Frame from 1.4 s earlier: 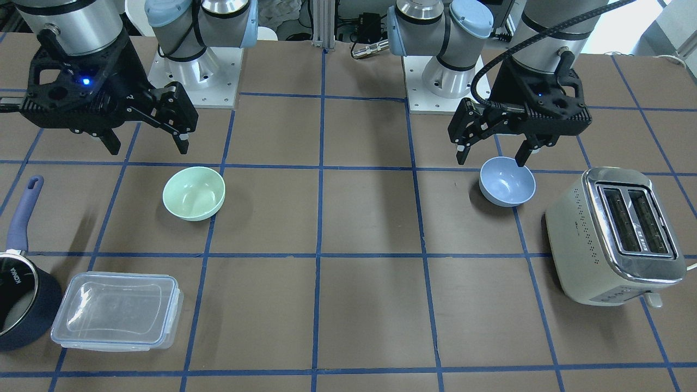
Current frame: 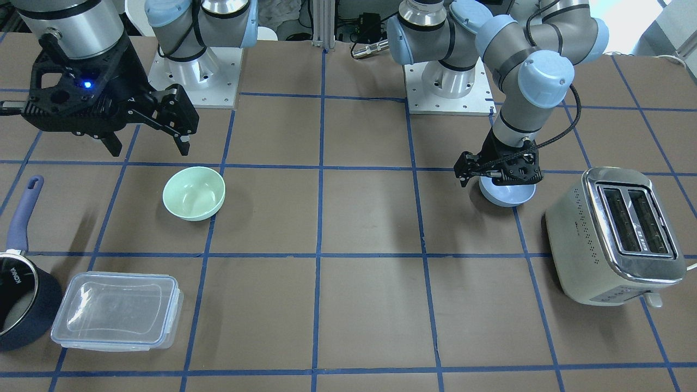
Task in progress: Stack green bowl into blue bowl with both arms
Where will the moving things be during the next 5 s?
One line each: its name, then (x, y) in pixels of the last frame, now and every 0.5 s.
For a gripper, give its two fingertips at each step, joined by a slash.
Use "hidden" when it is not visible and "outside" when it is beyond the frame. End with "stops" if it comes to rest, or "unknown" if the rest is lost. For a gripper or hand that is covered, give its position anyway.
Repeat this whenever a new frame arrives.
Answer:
blue bowl: (507, 182) (507, 182) (506, 183) (480, 197) (433, 215) (376, 236) (330, 252) (327, 253) stops
green bowl: (194, 193) (194, 193) (194, 193) (194, 193) (194, 193) (194, 193) (195, 195) (199, 208) (204, 220) (247, 229) (290, 239)
robot's left gripper: (501, 182)/(464, 184) (493, 181)/(459, 183) (486, 184)/(467, 186) (461, 194)/(460, 194) (391, 220)/(389, 221) (323, 245)/(321, 245) (304, 252)/(298, 253) (364, 235)/(323, 232) (496, 191)/(439, 182) (540, 170)/(482, 165) (541, 168)/(484, 164)
robot's right gripper: (184, 151)/(122, 152) (184, 151)/(122, 152) (185, 152)/(123, 153) (175, 160)/(115, 159) (157, 179)/(108, 178) (171, 192)/(131, 191) (182, 190)/(156, 189) (171, 196)/(168, 196) (182, 221)/(180, 221) (251, 245)/(249, 245) (292, 243)/(290, 243)

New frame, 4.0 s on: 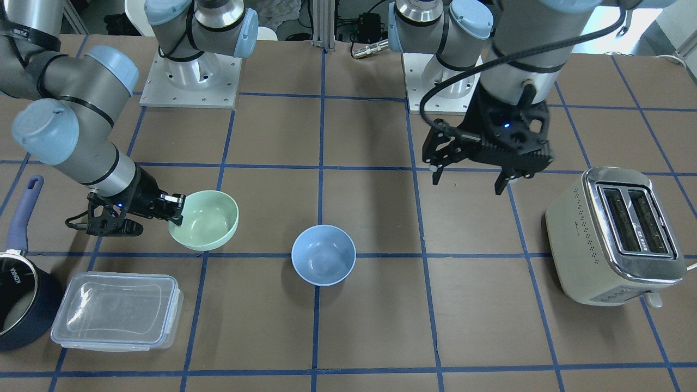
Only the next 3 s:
green bowl: (204, 220) (247, 229) (290, 239) (322, 247) stops
robot's left gripper: (496, 191)/(439, 182) (540, 170)/(482, 165) (541, 168)/(484, 164) (540, 168)/(484, 167) stops
robot's right gripper: (182, 221)/(180, 221) (251, 245)/(249, 245) (292, 243)/(290, 243) (295, 245)/(293, 245) (306, 248)/(275, 248) (259, 215)/(207, 214) (181, 147)/(119, 150)

